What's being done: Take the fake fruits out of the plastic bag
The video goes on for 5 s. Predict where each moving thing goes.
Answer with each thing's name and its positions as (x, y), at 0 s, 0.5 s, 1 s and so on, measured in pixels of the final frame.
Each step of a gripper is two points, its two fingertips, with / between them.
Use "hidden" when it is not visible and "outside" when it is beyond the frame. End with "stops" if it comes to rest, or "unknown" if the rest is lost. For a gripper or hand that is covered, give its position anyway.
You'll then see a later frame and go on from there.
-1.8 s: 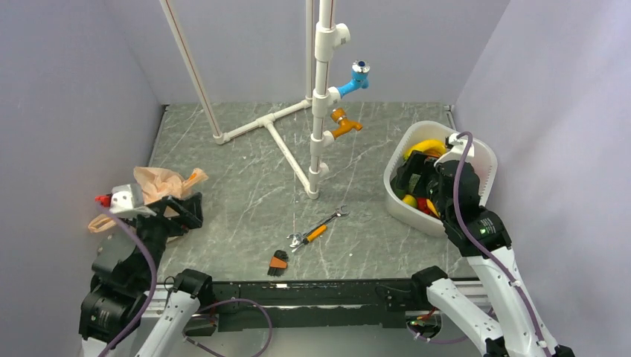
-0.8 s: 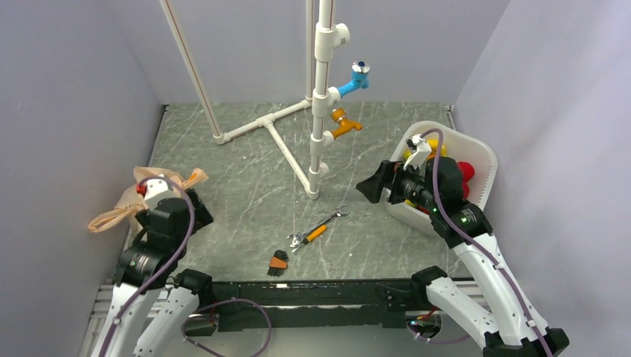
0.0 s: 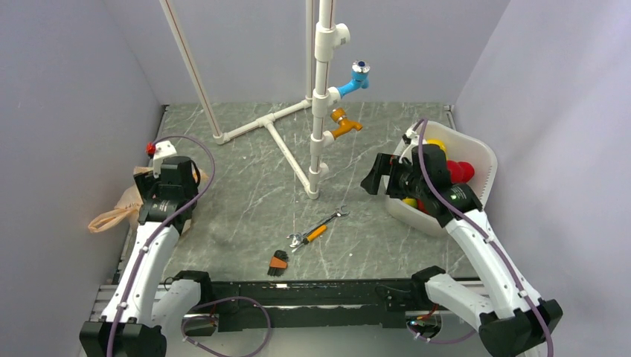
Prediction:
peach plastic bag: (158, 202) (160, 202) (181, 201) (231, 202) (256, 204) (252, 204) (254, 204) (260, 204) (267, 207) stops
robot's left gripper: (149, 196)/(178, 186) (162, 198)/(171, 195) (198, 191)/(198, 191) (248, 198)/(248, 198) (240, 187)/(261, 208) (169, 184)/(205, 183) (170, 185)/(206, 184) (211, 181)/(241, 193) (245, 194)/(264, 209) (253, 200)/(253, 200) (239, 192)/(239, 192)
robot's right gripper: (363, 183)/(389, 186) (360, 178)/(385, 179) (353, 185)/(376, 185) (319, 216)/(342, 206) (293, 228)/(315, 211) (254, 222)/(278, 202) (240, 216)/(263, 197) (275, 201)/(275, 201) (279, 210)/(279, 210) (277, 210)/(277, 210) (298, 204)/(298, 204)

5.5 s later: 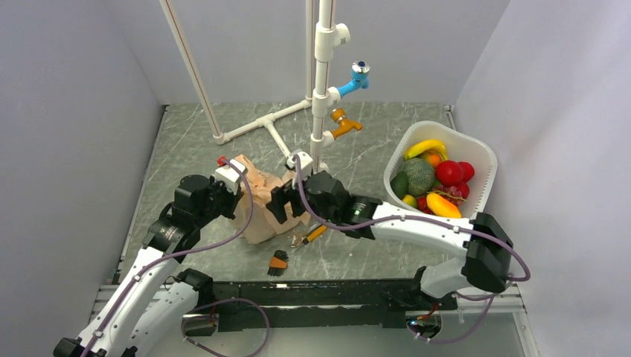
robot's left gripper: (243, 193)/(243, 193) (241, 192)/(241, 192) (227, 187)/(227, 187) (235, 182)/(253, 196) (251, 191)/(267, 205) (237, 191)/(237, 191) (222, 187)/(222, 187) (227, 188)/(227, 188) (227, 188)/(227, 188) (224, 187)/(229, 190) (226, 185)/(249, 196)
robot's right gripper: (267, 204)/(289, 188) (276, 191)/(289, 185) (306, 199)/(308, 198) (296, 201)/(297, 200) (293, 204)/(294, 203) (299, 202)/(300, 202) (306, 201)/(315, 196) (286, 196)/(309, 179) (269, 172)/(295, 158) (291, 167)/(292, 166) (288, 175)/(288, 175)

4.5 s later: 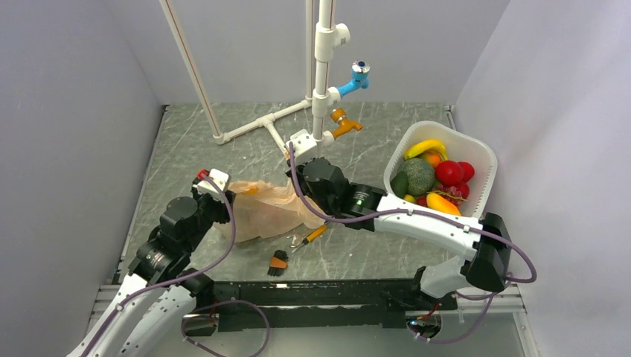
peach plastic bag: (269, 205) (270, 206) (271, 207) (266, 206) (259, 203) (241, 181) (245, 193) (255, 196) (255, 199) (251, 202) (249, 206)
robot's left gripper: (219, 186)/(235, 193) (229, 186)/(251, 198) (225, 200)/(247, 211) (226, 226)/(237, 220) (237, 213)/(237, 213) (186, 139)/(186, 139) (225, 211)/(225, 211) (244, 224)/(244, 224) (239, 230)/(239, 230) (239, 233)/(239, 233) (216, 221)/(232, 229)
robot's right gripper: (291, 168)/(291, 168) (288, 175)/(289, 175) (292, 172)/(292, 172) (292, 176)/(293, 175) (291, 175)/(291, 175) (269, 105)/(269, 105) (284, 162)/(300, 152) (292, 186)/(320, 177) (271, 194)/(285, 195) (253, 192)/(269, 195) (258, 198)/(261, 198)

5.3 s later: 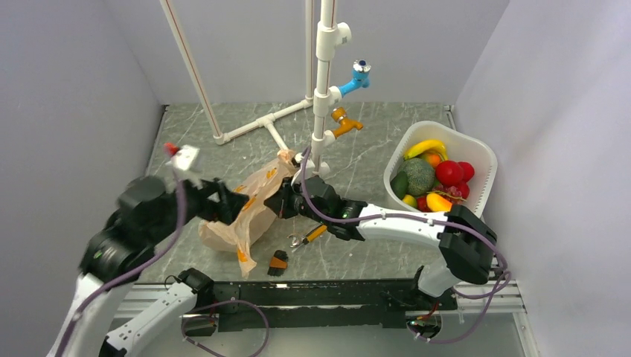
peach plastic bag: (248, 208) (249, 206) (254, 199) (259, 197) (259, 197) (257, 199) (254, 206) (253, 207) stops
robot's left gripper: (222, 185)/(249, 195) (240, 187)/(254, 193) (203, 157)/(203, 157) (213, 165)/(213, 165) (223, 165)/(223, 165) stops
robot's right gripper: (265, 201)/(265, 201) (268, 197)/(269, 197) (296, 201)/(296, 201) (311, 221)/(321, 215) (281, 214)/(302, 195) (253, 218)/(254, 216) (237, 277)/(238, 276) (247, 283)/(253, 265) (260, 262)/(269, 240) (235, 231)/(241, 223) (238, 260)/(242, 253)

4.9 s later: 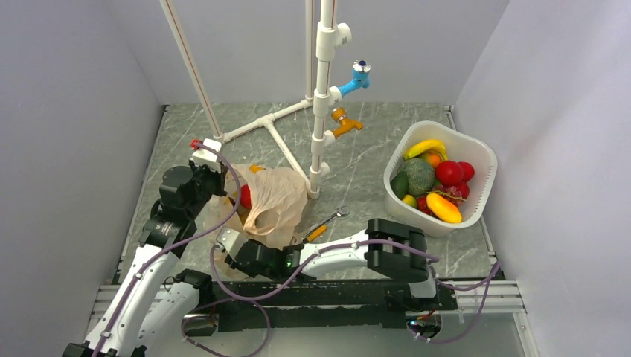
red fake apple: (251, 196) (252, 195) (251, 195) hidden hidden hidden (255, 193) (265, 203) (307, 192) (354, 175) hidden
robot's right gripper: (237, 261)/(241, 254) (240, 232)/(251, 219) (243, 211)/(256, 199) (240, 198)/(262, 183) (241, 199)/(259, 186) (248, 199)/(261, 189) (249, 197)/(264, 186) (262, 213)/(273, 197) (297, 195)/(312, 181) (377, 170)/(397, 174) (414, 171)/(430, 184)

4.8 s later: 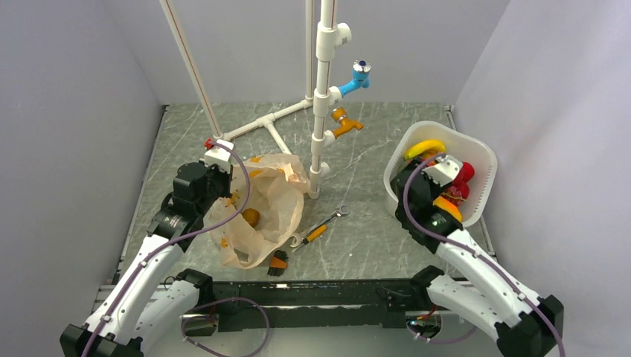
yellow-brown fake fruit: (250, 217) (250, 217) (250, 217) (250, 217) (250, 217) hidden hidden (248, 219) hidden hidden (263, 211)
robot's right gripper: (412, 166)/(430, 177) (412, 179)/(426, 192) (396, 166)/(421, 183) (313, 218)/(334, 207) (259, 246)/(267, 233) (248, 214)/(259, 205) (245, 227)/(262, 210) (238, 218)/(258, 197) (240, 219)/(252, 206) (241, 209)/(252, 198) (257, 217)/(268, 206)

